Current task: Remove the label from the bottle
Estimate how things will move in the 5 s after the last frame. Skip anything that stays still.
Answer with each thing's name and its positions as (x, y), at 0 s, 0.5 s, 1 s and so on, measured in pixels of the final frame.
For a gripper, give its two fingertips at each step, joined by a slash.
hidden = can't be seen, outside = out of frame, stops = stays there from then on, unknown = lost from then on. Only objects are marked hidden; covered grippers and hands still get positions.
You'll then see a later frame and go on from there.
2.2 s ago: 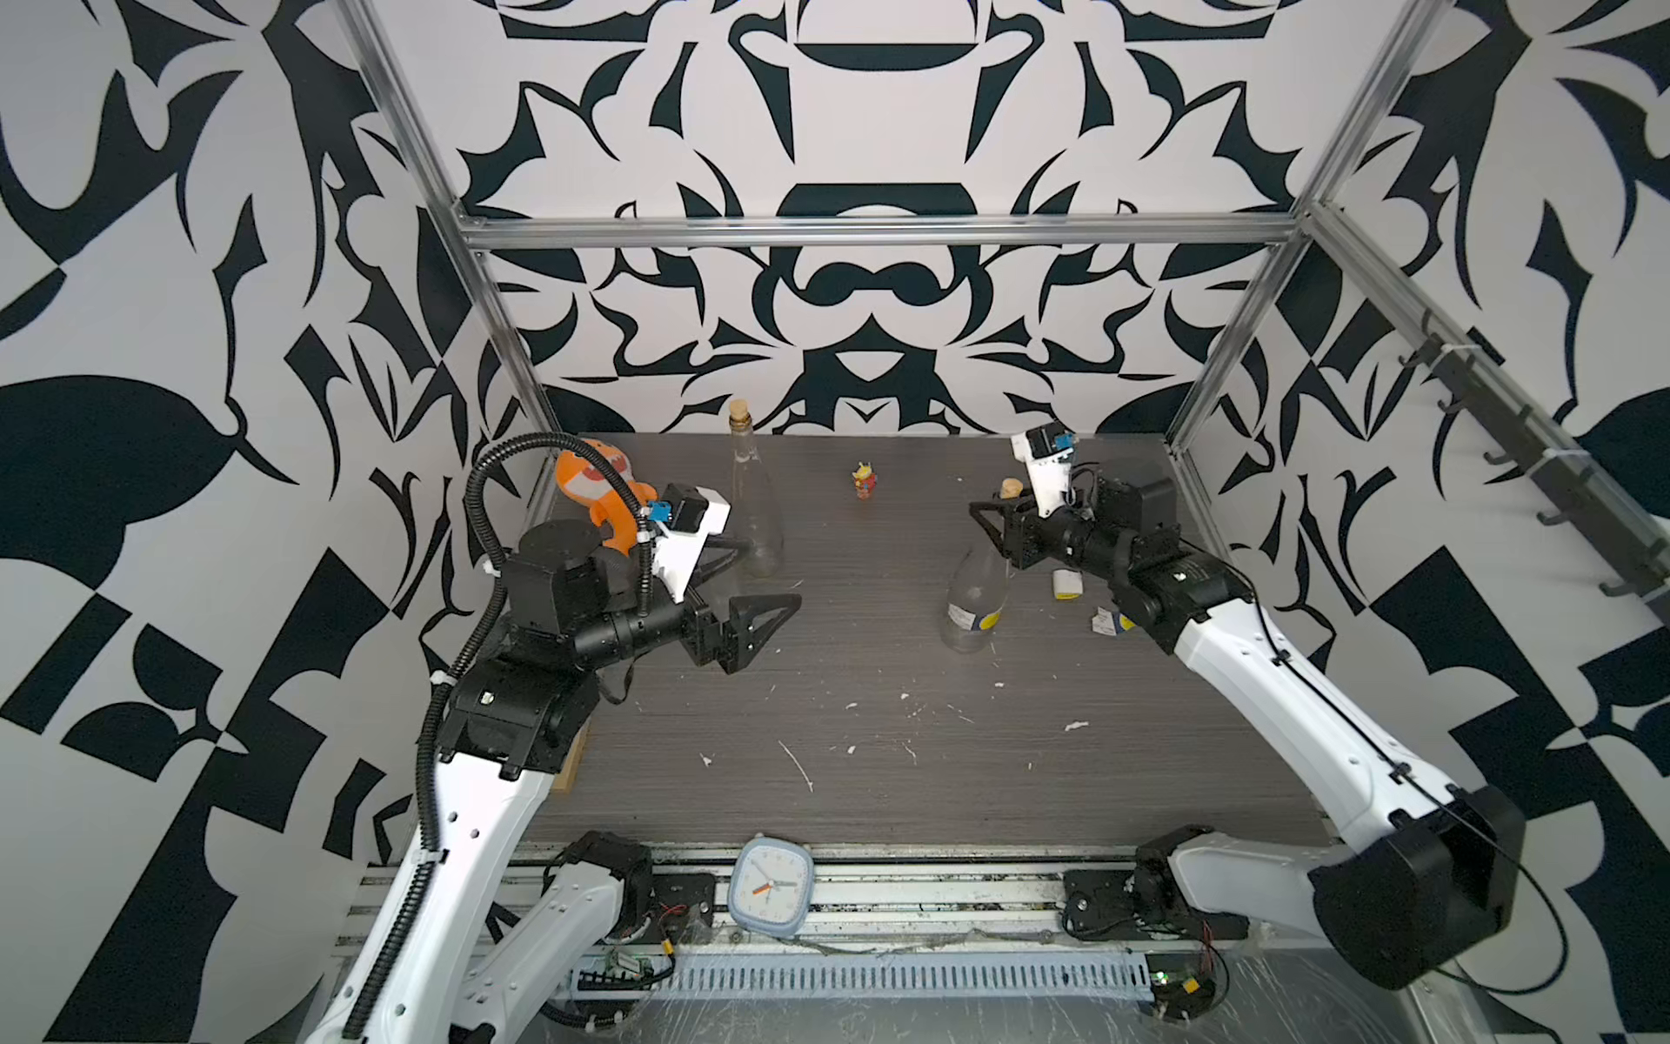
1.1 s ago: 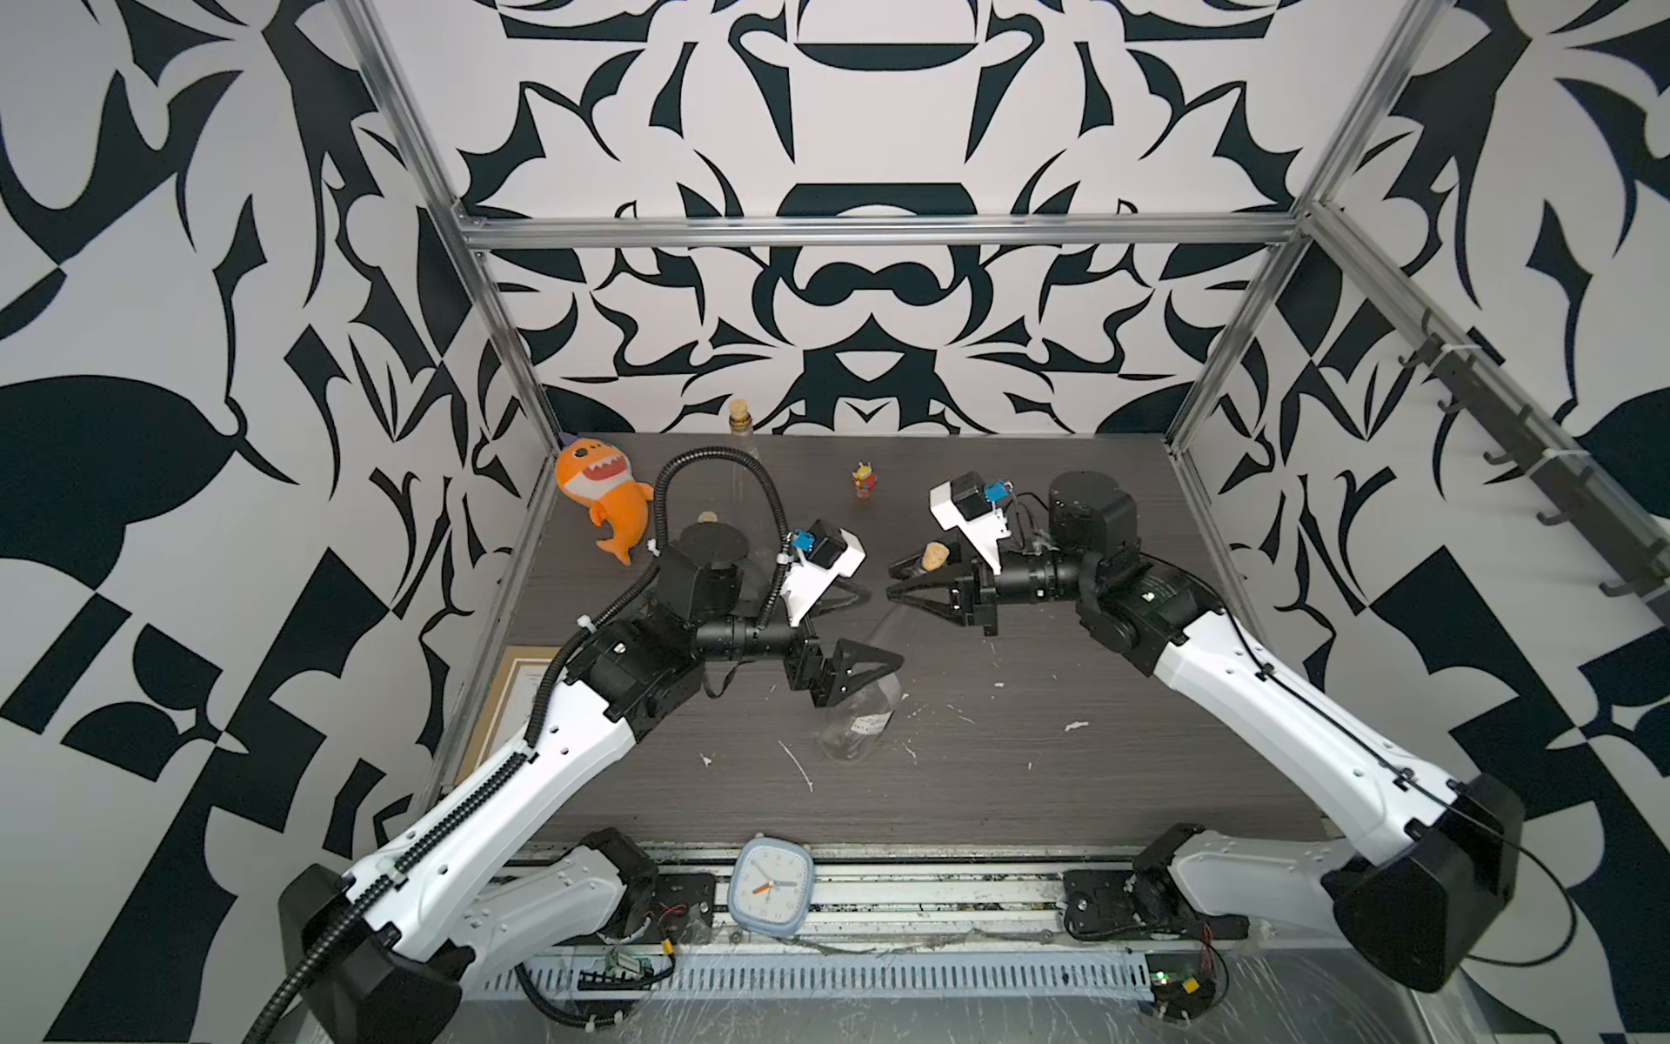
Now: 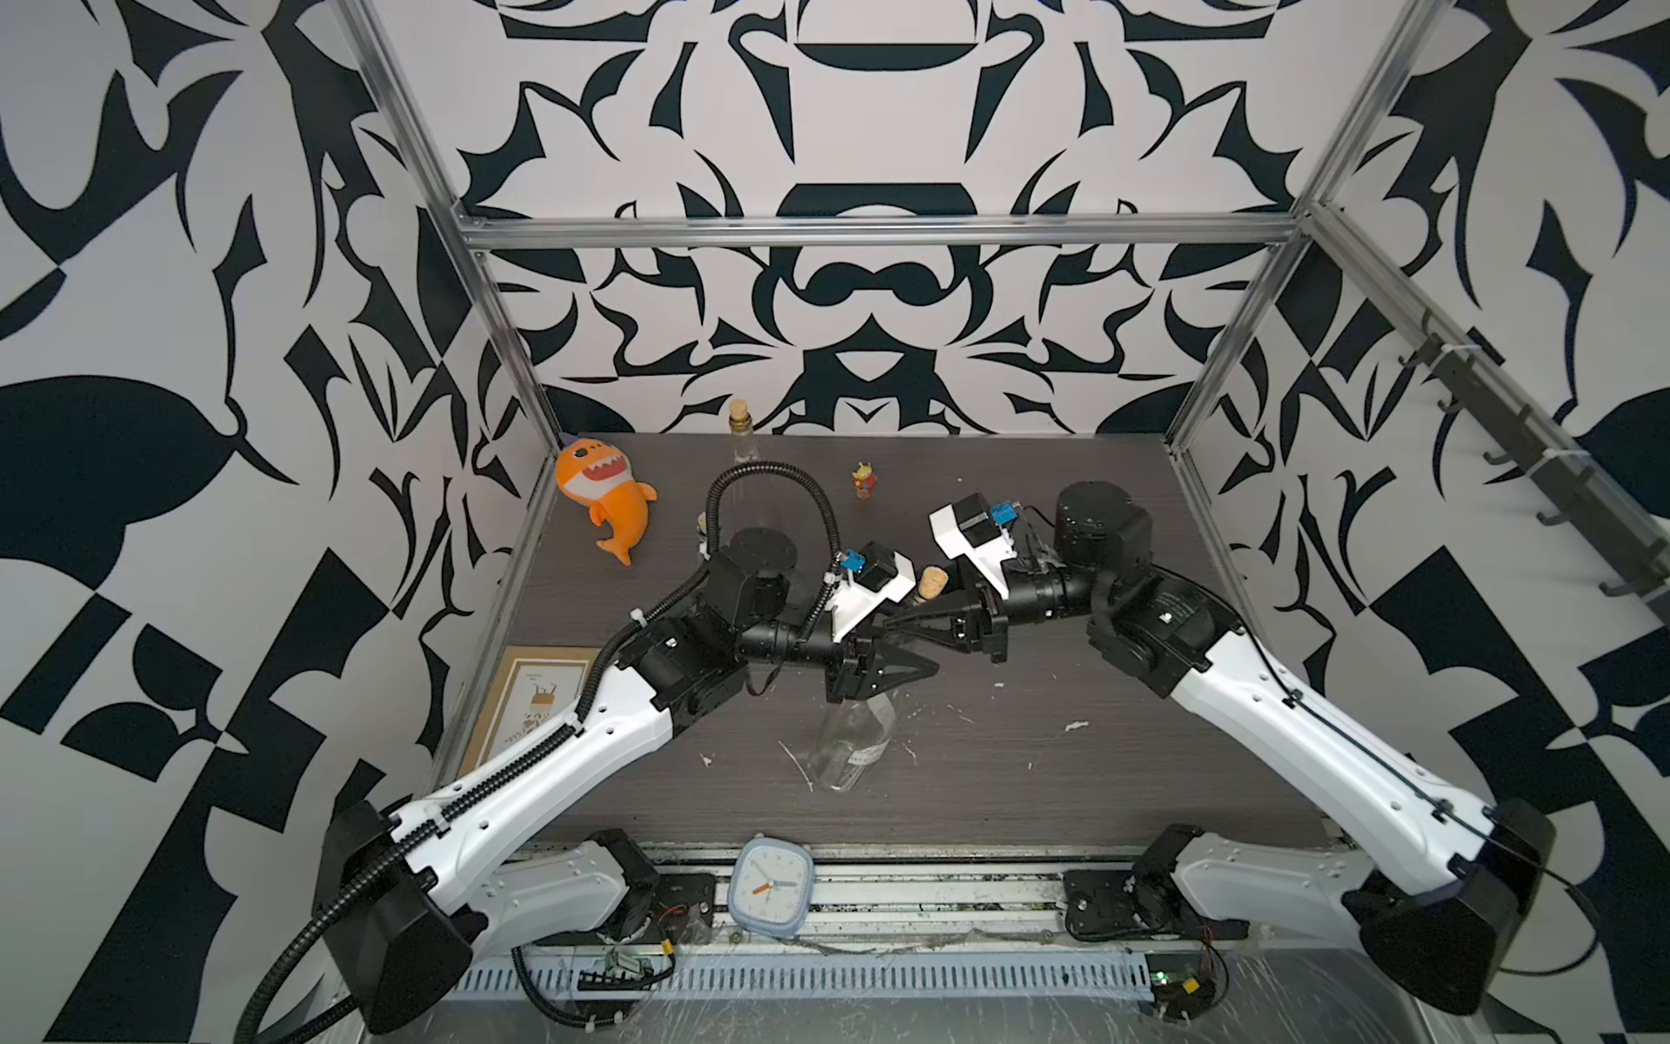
clear glass bottle with cork: (869, 705) (868, 706) (863, 698) (849, 655) (840, 623) (840, 616) (837, 608) (832, 609) stops
white and yellow label: (864, 752) (866, 754) (870, 750) (862, 701) (856, 661) (855, 653) (852, 645) (848, 645) (845, 647) stops
left gripper: (939, 668)/(921, 650) (937, 667)/(919, 649) (925, 657)/(909, 642) (894, 613)/(879, 611) (881, 581)/(868, 582) (886, 574)/(873, 577) (879, 563)/(866, 568) (876, 559)/(863, 566) (872, 561)/(859, 566) stops
right gripper: (882, 626)/(892, 616) (891, 613)/(902, 586) (910, 588)/(928, 537) (940, 600)/(965, 566) (892, 642)/(916, 622) (862, 649)/(885, 636) (861, 645)/(884, 634) (848, 645)/(870, 635) (845, 647)/(861, 639) (851, 650)/(859, 642) (864, 647)/(869, 642)

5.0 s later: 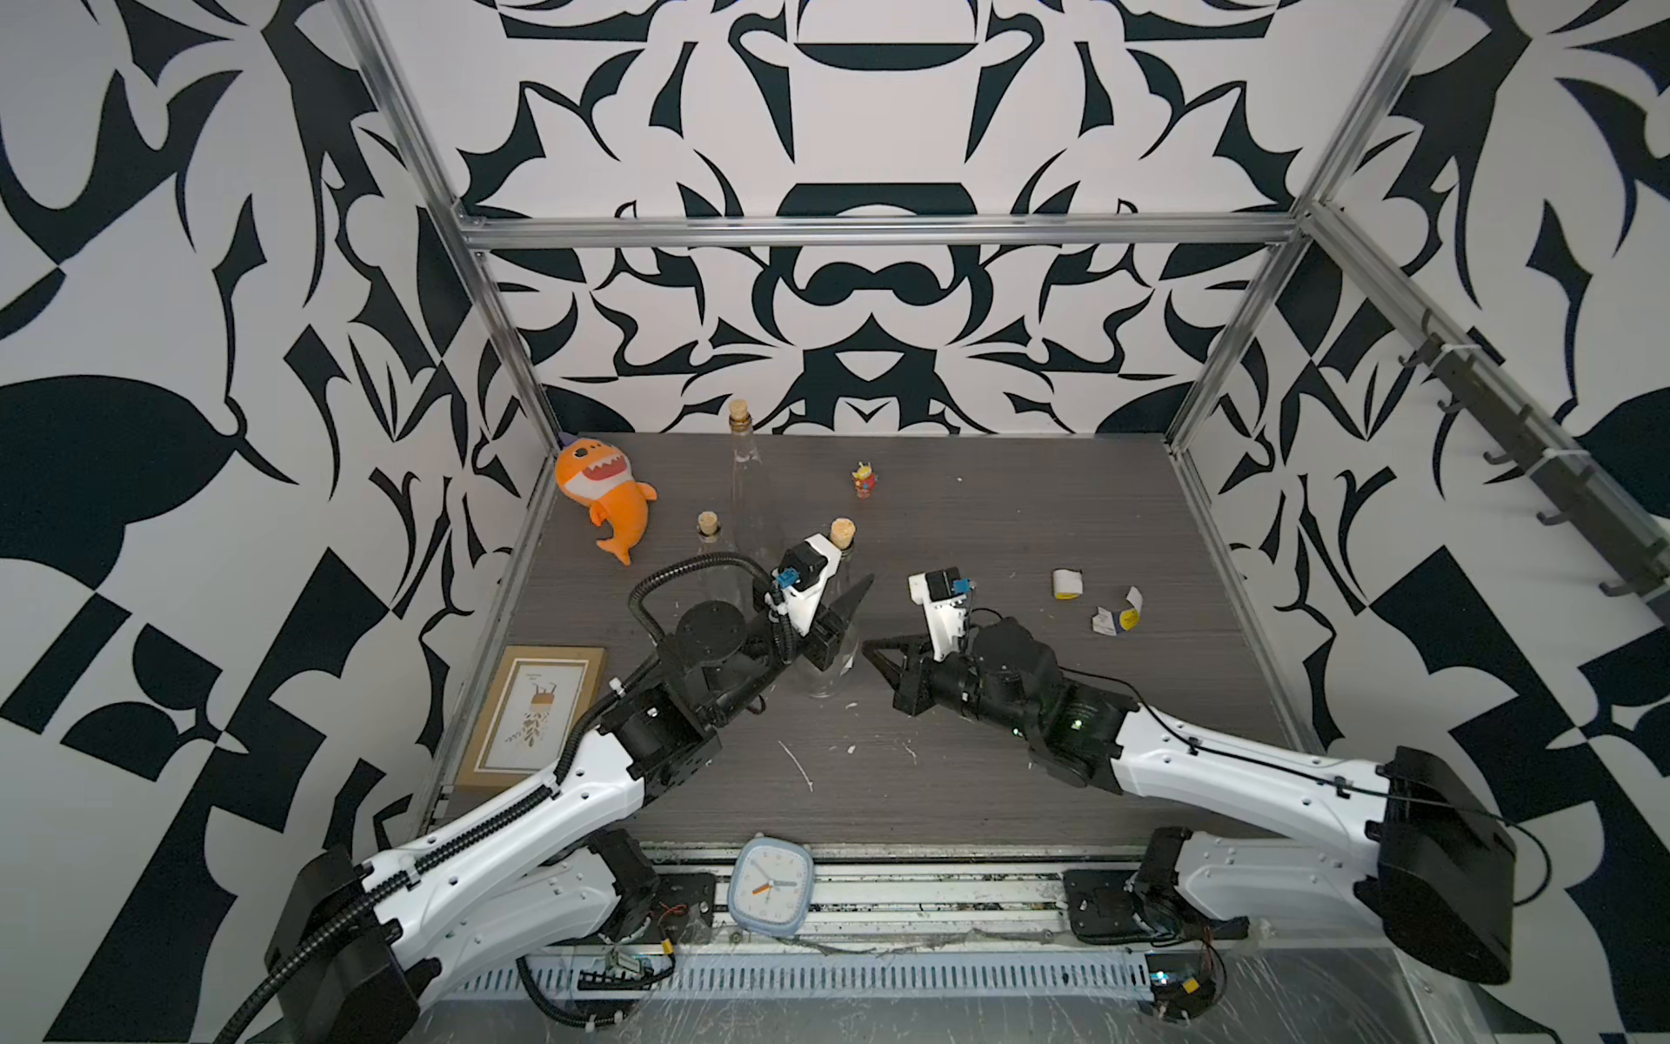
clear glass bottle with cork: (830, 621) (827, 621) (827, 621) (827, 621) (825, 621) (825, 629) (827, 639) (832, 658) (830, 674) stops
white and yellow label: (845, 660) (845, 660) (845, 660) (843, 660) (840, 660) (843, 663) (848, 673) (851, 694) (848, 716) stops
left gripper: (874, 574)/(861, 579) (874, 577)/(861, 579) (872, 577)/(861, 579) (872, 577)/(861, 579) (866, 574)/(856, 579) (874, 585)/(861, 587) (877, 595)/(864, 598) (887, 616)/(874, 613) (885, 637)/(872, 632) stops
right gripper: (864, 647)/(869, 642) (848, 666)/(864, 655) (843, 668)/(861, 655) (835, 666)/(856, 652) (838, 668)/(851, 658) (843, 671)/(848, 666) (851, 681)/(856, 676) (856, 702)/(861, 697) (864, 725)/(868, 716) (873, 735)/(878, 717) (882, 738)/(895, 709)

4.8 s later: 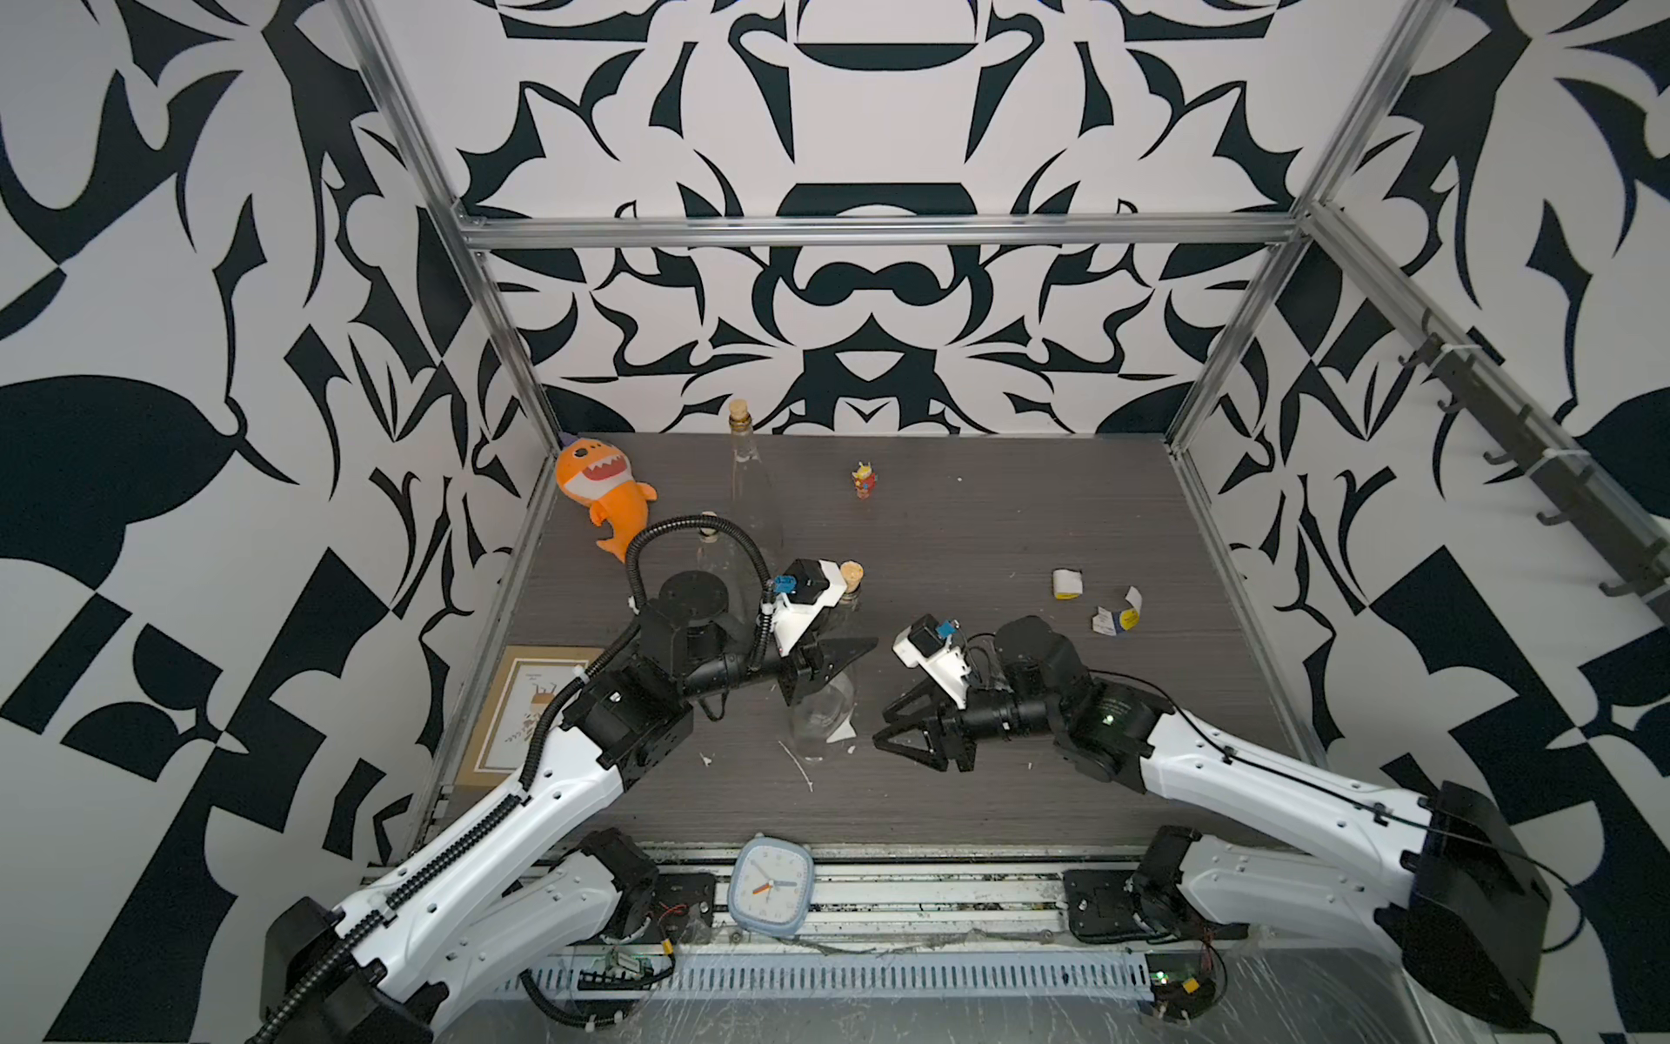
clear glass bottle with cork: (825, 681) (839, 668) (854, 654) (859, 660) (859, 658) (859, 656) (859, 653) (859, 652) (863, 657) (869, 663) (881, 670)
white and yellow label: (840, 731) (857, 714) (874, 697) (879, 702) (879, 702) (877, 702) (877, 700) (877, 697) (883, 700) (890, 705) (897, 714)
left gripper: (877, 639)/(864, 637) (887, 626)/(874, 625) (896, 613)/(883, 612) (918, 611)/(882, 592) (908, 587)/(880, 586) (903, 584)/(884, 585) (897, 578)/(882, 580) (895, 579)/(882, 579) (898, 593)/(885, 592) (903, 611)/(890, 608) (915, 618)/(900, 615)
right gripper: (874, 741)/(885, 713) (894, 733)/(912, 703) (913, 724)/(938, 693) (911, 726)/(939, 697) (904, 723)/(933, 697) (886, 715)/(911, 695) (874, 710)/(895, 694) (869, 708)/(886, 696) (876, 711)/(887, 702) (885, 715)/(890, 707) (897, 722)/(902, 717)

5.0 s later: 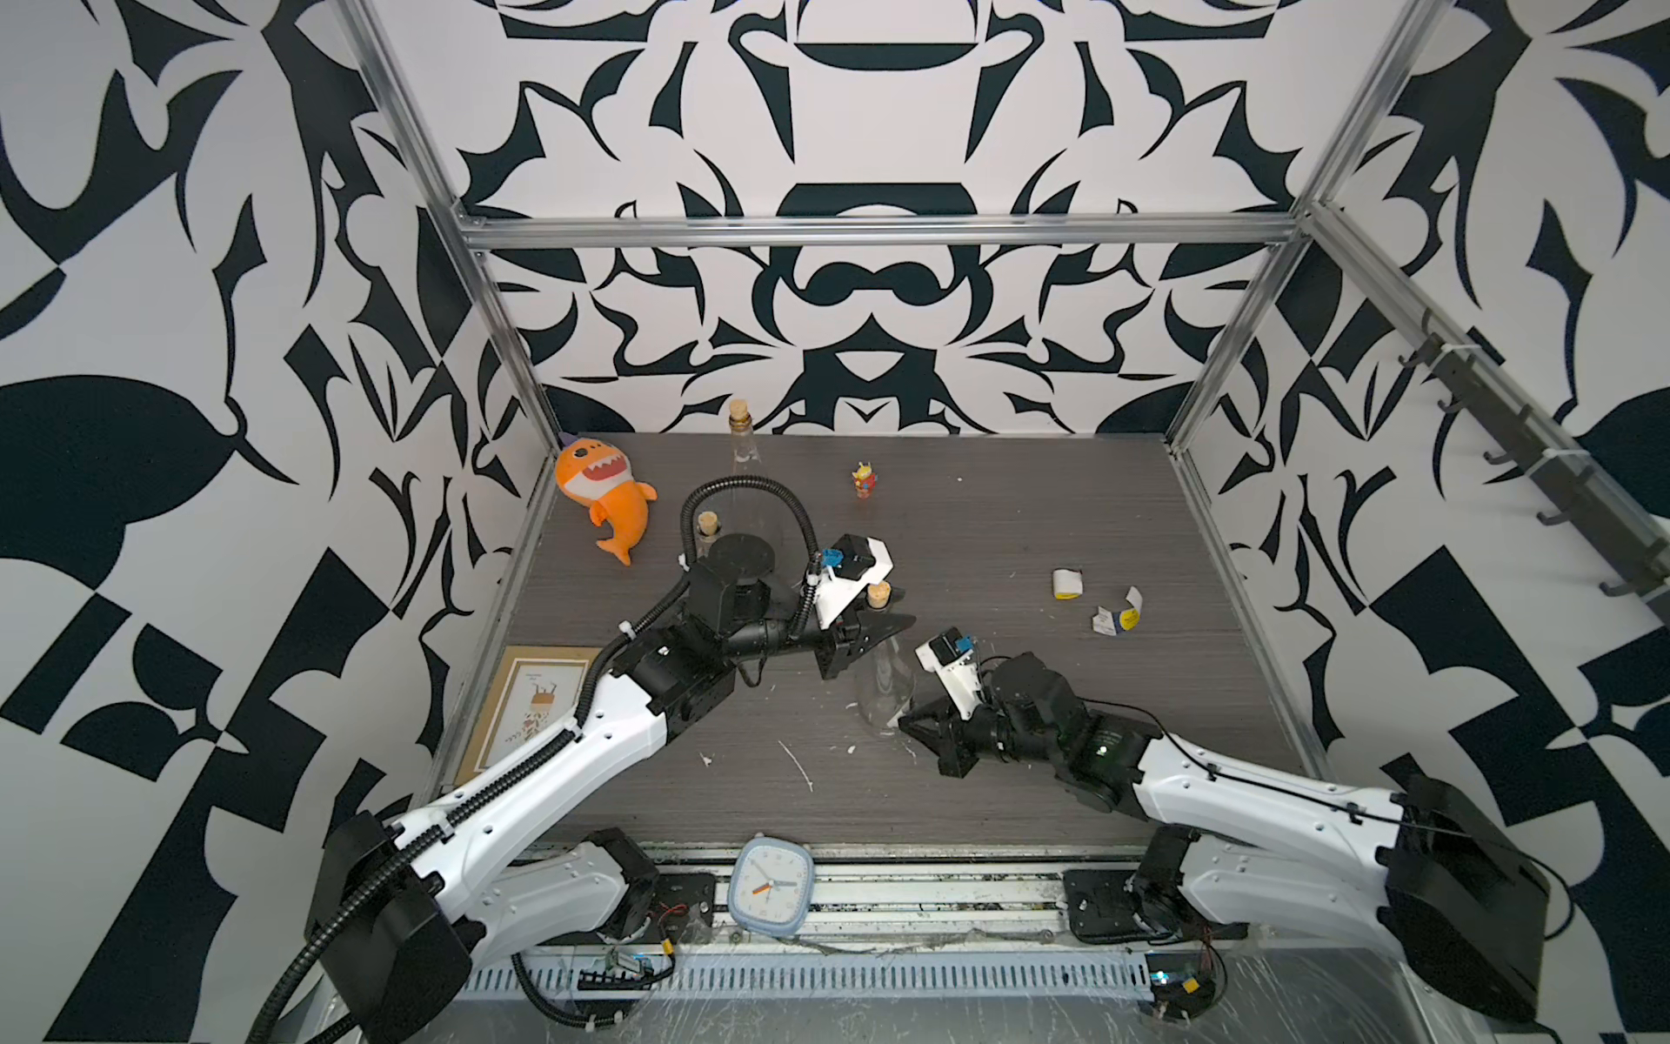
clear glass bottle with cork: (882, 671) (885, 674) (895, 677) (898, 679) (900, 673) (910, 657) (925, 652) (932, 654) (935, 654) (929, 653) (913, 655)
white and yellow label: (898, 715) (904, 720) (921, 722) (928, 721) (923, 715) (933, 705) (946, 704) (948, 708) (947, 709) (941, 707) (928, 705)
left gripper: (916, 619)/(900, 616) (918, 624)/(903, 619) (918, 632)/(905, 625) (917, 632)/(904, 625) (920, 620)/(905, 613) (936, 601)/(921, 595) (957, 599)/(942, 592) (975, 606)/(959, 597) stops
right gripper: (898, 723)/(903, 718) (904, 734)/(909, 726) (923, 739)/(928, 732) (927, 743)/(934, 733) (923, 746)/(938, 728) (934, 725)/(958, 705) (978, 681)/(990, 670) (984, 680)/(993, 671) (968, 693)/(978, 681) (948, 701)/(959, 688) (933, 709)/(946, 696)

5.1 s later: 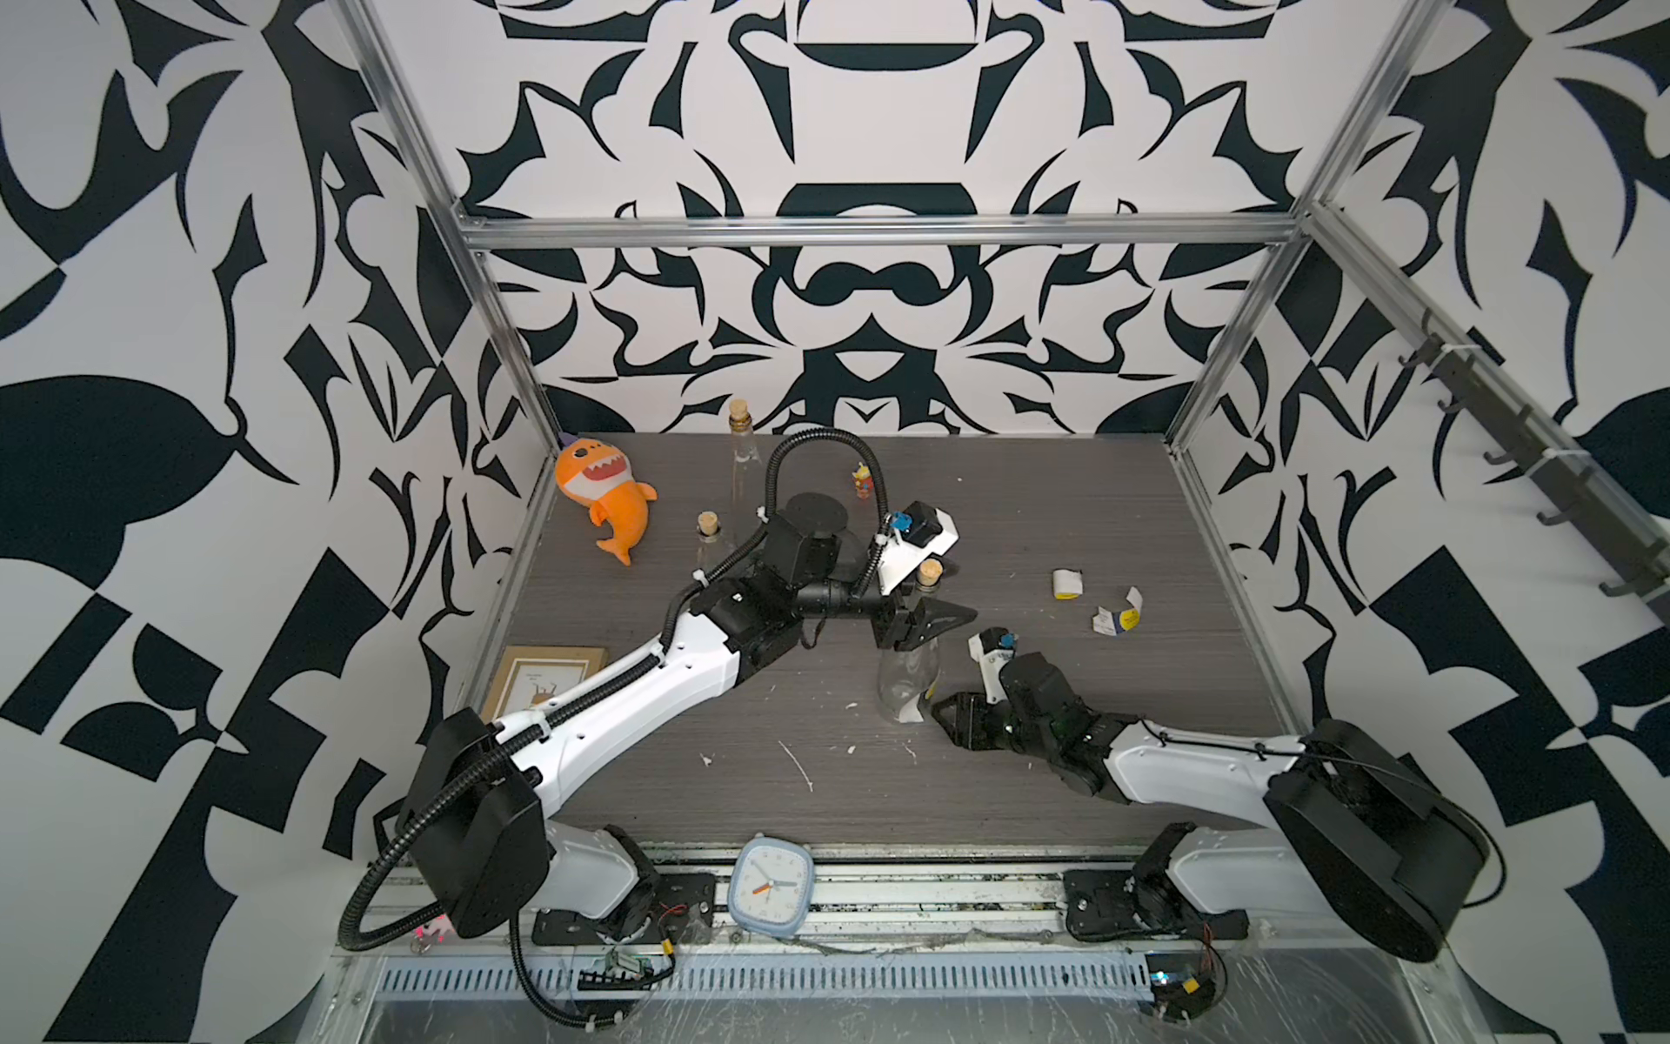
white and yellow label: (926, 705) (916, 705) (913, 718) (909, 718) (905, 718) (905, 718) (913, 724) (911, 716) (899, 717) stops
right gripper: (932, 710)/(945, 697) (950, 720)/(965, 710) (937, 741)/(960, 726) (913, 741)/(935, 726) (904, 729)/(918, 719) (907, 723)/(915, 717) (922, 735)/(928, 729) (928, 757)/(936, 749) (902, 755)/(921, 738) (889, 743)/(907, 727) (890, 740)/(909, 724)

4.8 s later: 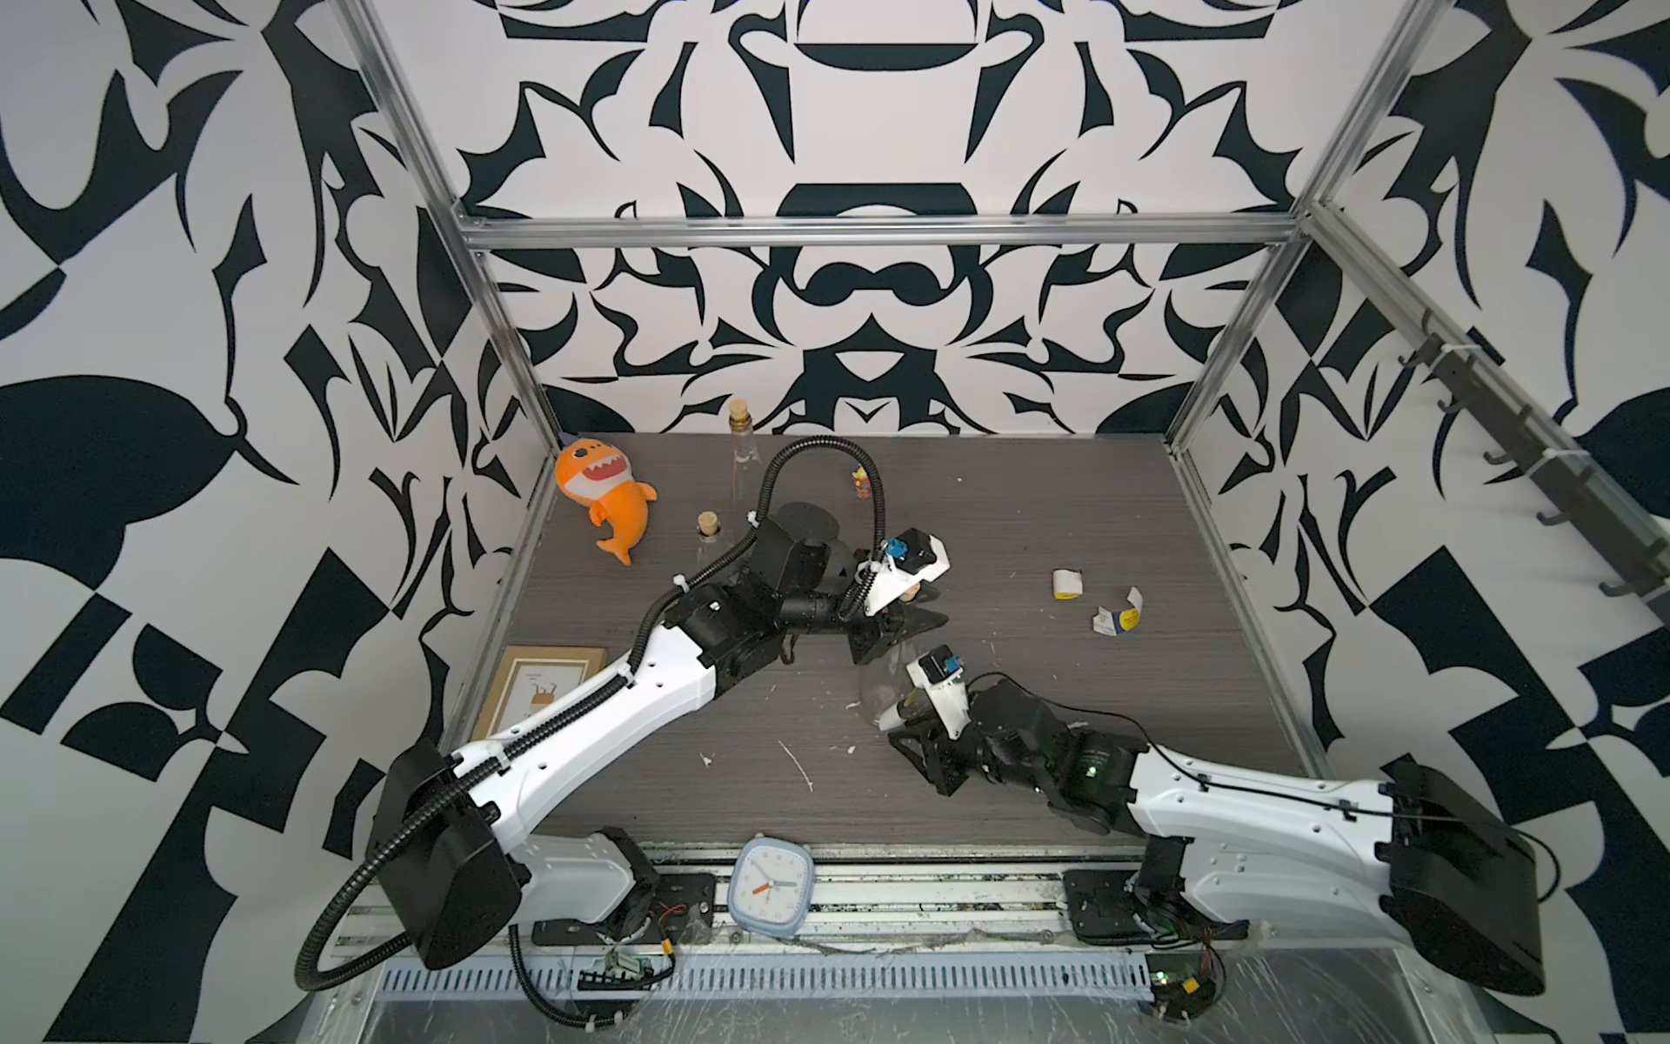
white and yellow label: (890, 715) (893, 712) (895, 707) (894, 702) (894, 702) (902, 704) (917, 714) (930, 719) (940, 712) (942, 707) (918, 709)
right gripper: (887, 739)/(905, 723) (894, 742)/(914, 725) (892, 738)/(912, 721) (887, 723)/(901, 713) (893, 715)/(901, 710) (907, 717)/(914, 712) (928, 729)/(933, 724) (945, 732)/(950, 726) (956, 721)/(961, 715) (958, 715)/(963, 710) (938, 717)/(943, 712)

